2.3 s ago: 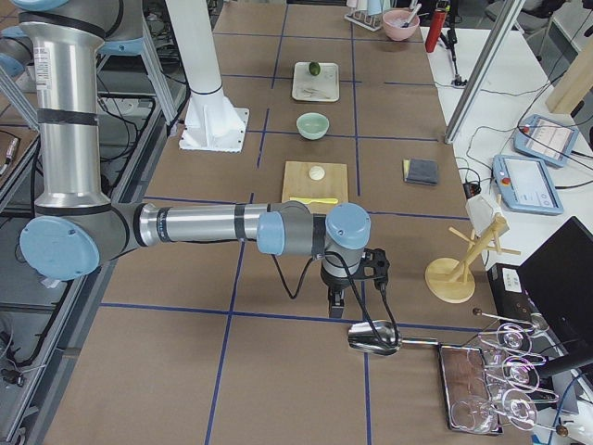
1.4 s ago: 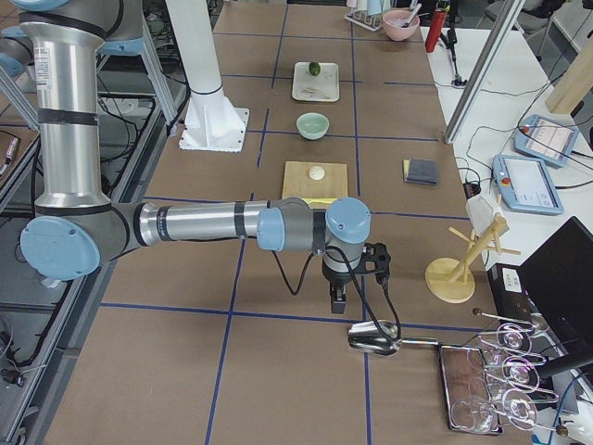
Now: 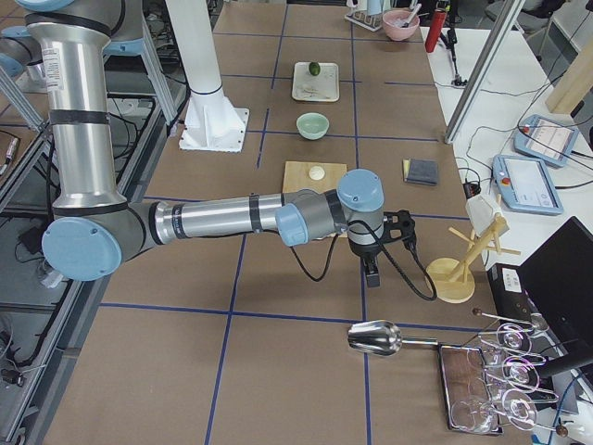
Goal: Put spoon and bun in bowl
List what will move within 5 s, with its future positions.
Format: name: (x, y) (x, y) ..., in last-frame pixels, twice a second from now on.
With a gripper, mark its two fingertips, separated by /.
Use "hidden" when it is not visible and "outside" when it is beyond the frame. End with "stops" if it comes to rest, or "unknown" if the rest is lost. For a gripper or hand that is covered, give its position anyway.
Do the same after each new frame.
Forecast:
white spoon: (314, 91) (314, 91) (314, 91) (314, 91) (314, 91) (314, 91) (314, 91) (314, 91) (316, 89) (319, 89) (329, 98)
robot's left gripper: (362, 5)/(352, 11) (351, 35)/(340, 40) (339, 59)/(330, 67) (329, 75)/(321, 83) (325, 84)/(316, 92) (322, 88)/(315, 95) (320, 91)/(315, 96) (320, 92)/(315, 97) (320, 93)/(318, 95) (323, 91)/(322, 92) (333, 97)/(333, 99)

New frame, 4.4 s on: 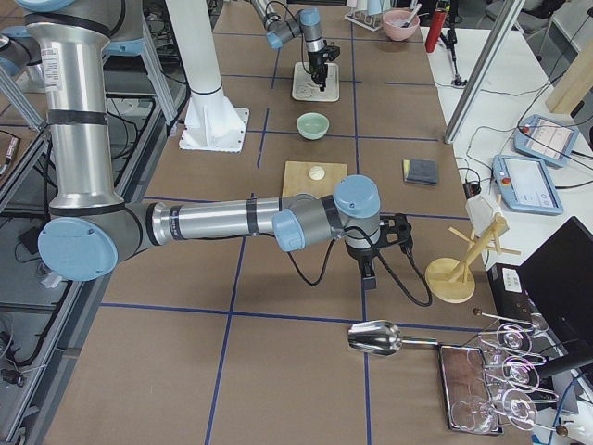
white spoon: (318, 88) (327, 96) (329, 105) (326, 114) (323, 122) (323, 122) (323, 122) hidden hidden hidden hidden
robot's left gripper: (322, 91)/(320, 92) (332, 95)/(333, 97) (324, 113)/(325, 114) (315, 122)/(316, 123) (317, 113)/(318, 120) (341, 76)/(336, 87) (359, 37)/(351, 47) (349, 6)/(345, 13) outside stops
robot's right gripper: (364, 252)/(369, 283) (364, 252)/(369, 283) (364, 252)/(370, 283) (364, 252)/(370, 283) (364, 252)/(369, 283) (363, 244)/(370, 274) (362, 217)/(373, 245) (353, 187)/(364, 213) (338, 157)/(345, 180) (324, 148)/(330, 166) (322, 157)/(326, 172)

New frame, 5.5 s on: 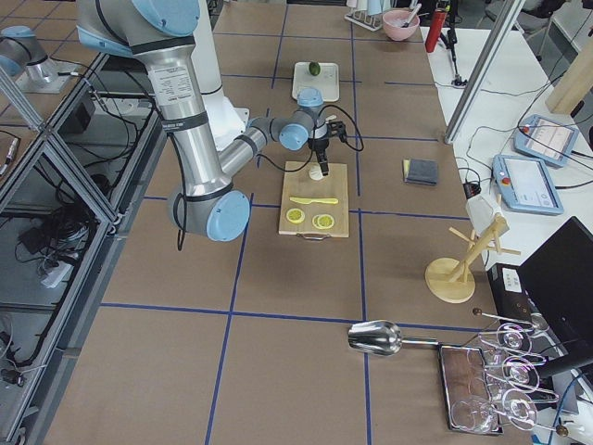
round white bun: (317, 172) (317, 171) (316, 169) (314, 151) (309, 122) (308, 124) (307, 127) hidden hidden (307, 127) (307, 127)
robot's right gripper: (321, 161)/(325, 175) (320, 167)/(323, 178) (321, 168)/(321, 170) (320, 145)/(320, 146) (314, 118)/(314, 119) (310, 118)/(309, 124) (314, 109)/(314, 123) (350, 128)/(355, 144) (384, 171)/(398, 189) (380, 244)/(395, 271) (357, 288)/(367, 322)

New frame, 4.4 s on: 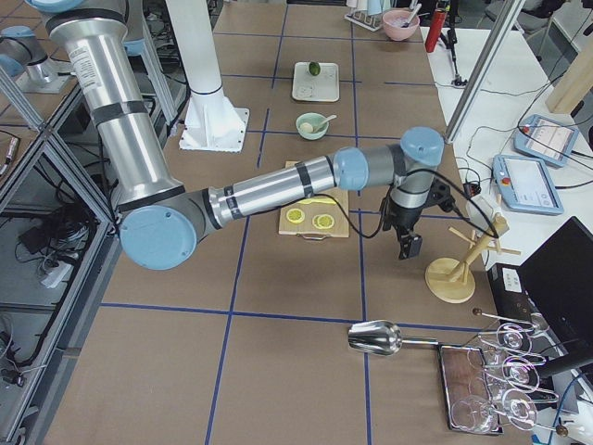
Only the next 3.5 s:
robot's right gripper: (387, 227)/(403, 253) (356, 289)/(366, 322) (364, 287)/(372, 320) (353, 292)/(360, 325) (350, 288)/(357, 320) stops

